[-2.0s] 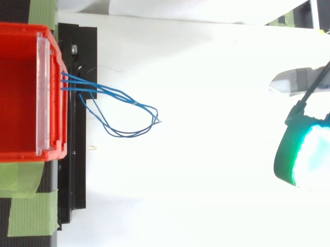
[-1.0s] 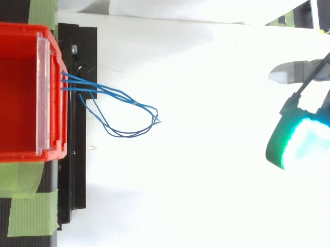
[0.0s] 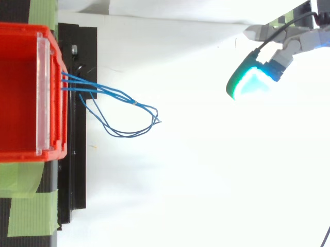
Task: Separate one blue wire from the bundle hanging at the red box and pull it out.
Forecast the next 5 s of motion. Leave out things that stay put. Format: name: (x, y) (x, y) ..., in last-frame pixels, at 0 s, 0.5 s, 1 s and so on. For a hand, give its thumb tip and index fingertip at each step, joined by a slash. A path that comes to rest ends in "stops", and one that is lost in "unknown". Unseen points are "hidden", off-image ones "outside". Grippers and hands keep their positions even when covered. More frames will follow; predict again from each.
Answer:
blue wire: (121, 107) (121, 107) (121, 107) (121, 107) (121, 107) (121, 107) (121, 107) (121, 107) (121, 107) (121, 110) (123, 116)
blue wire bundle: (119, 109) (119, 109) (119, 109) (119, 109) (119, 109) (119, 109) (119, 109) (119, 109) (119, 109) (119, 111) (121, 118)
five-fingered robot hand: (329, 136)/(239, 103) outside outside outside (240, 19)/(212, 10) (201, 63)/(176, 33) (164, 106)/(147, 71) (146, 128)/(133, 90) (139, 137)/(127, 96) (133, 143)/(123, 102) (127, 148)/(119, 106)

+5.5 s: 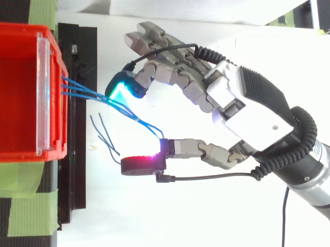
blue wire: (124, 122) (125, 119) (122, 118) (121, 124) (122, 119) (123, 114) (125, 112) (129, 110) (131, 109) (132, 106) (136, 103)
blue wire bundle: (123, 125) (125, 121) (122, 119) (119, 127) (120, 121) (121, 116) (124, 114) (128, 112) (130, 111) (131, 108) (135, 105)
five-fingered robot hand: (122, 153)/(115, 110) (121, 146)/(115, 110) (123, 140)/(113, 108) (125, 146)/(116, 119) (125, 138)/(116, 117) (125, 131)/(116, 115) (127, 128)/(119, 113) (129, 126)/(122, 112) (131, 123)/(125, 110) (133, 119)/(126, 107) (136, 115)/(131, 106)

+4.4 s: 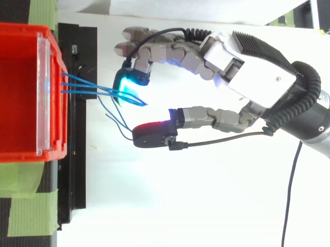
blue wire: (131, 107) (135, 103) (140, 104) (142, 102) (150, 103) (153, 109) (155, 121) (159, 126) (160, 125) (163, 124) (163, 120)
blue wire bundle: (130, 109) (134, 106) (139, 105) (142, 102) (149, 105) (152, 111) (154, 123) (158, 129) (159, 129) (162, 129) (162, 125)
five-fingered robot hand: (132, 120)/(125, 108) (136, 116)/(130, 106) (140, 115)/(133, 107) (143, 113)/(136, 104) (150, 110)/(144, 103) (155, 115)/(145, 115) (160, 133)/(147, 139) (165, 140)/(152, 147) (170, 150)/(154, 146) (175, 161)/(155, 145) (171, 143)/(156, 142)

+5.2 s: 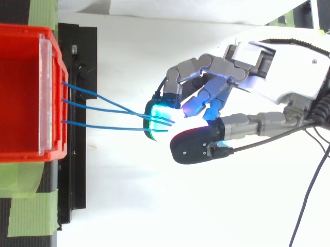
five-fingered robot hand: (169, 136)/(157, 140) (174, 147)/(156, 139) (178, 158)/(155, 137) (177, 135)/(155, 136) (171, 128)/(156, 136) (172, 133)/(156, 134) (176, 142)/(155, 134) (174, 136)/(154, 134) (171, 132)/(155, 134) (174, 148)/(152, 134) (175, 148)/(152, 133)

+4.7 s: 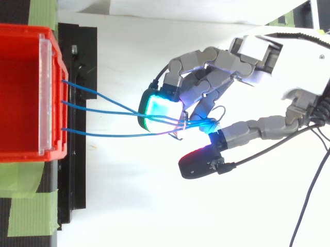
blue wire: (166, 118) (166, 118) (167, 117) (167, 112) (166, 111) (166, 111) (167, 112) (174, 106) (181, 101) (187, 94) (190, 78)
blue wire bundle: (164, 126) (165, 126) (165, 127) (165, 127) (164, 127) (162, 129) (161, 134) (169, 126) (176, 119) (182, 110) (186, 90)
five-fingered robot hand: (176, 156)/(151, 133) (174, 142)/(153, 134) (171, 128)/(155, 134) (170, 120)/(156, 134) (170, 122)/(157, 135) (171, 134)/(158, 135) (178, 157)/(157, 134) (183, 145)/(165, 126) (187, 133)/(172, 118) (190, 120)/(178, 107) (191, 97)/(183, 81)

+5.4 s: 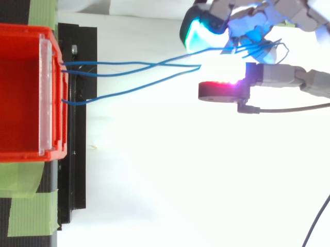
blue wire: (197, 57) (203, 41) (204, 35) (204, 38) (203, 42) (202, 49) (199, 81) (192, 99) (191, 105) (188, 116) (185, 130)
blue wire bundle: (194, 69) (199, 52) (200, 47) (199, 49) (199, 53) (197, 59) (195, 88) (181, 113) (132, 109) (118, 111) (116, 118)
five-fingered robot hand: (200, 74)/(193, 58) (207, 51)/(204, 32) (207, 46)/(205, 27) (207, 50)/(206, 29) (207, 54)/(206, 33) (207, 61)/(205, 43) (211, 92)/(204, 79) (213, 106)/(204, 95) (218, 113)/(205, 104) (226, 129)/(214, 123) (236, 146)/(225, 143)

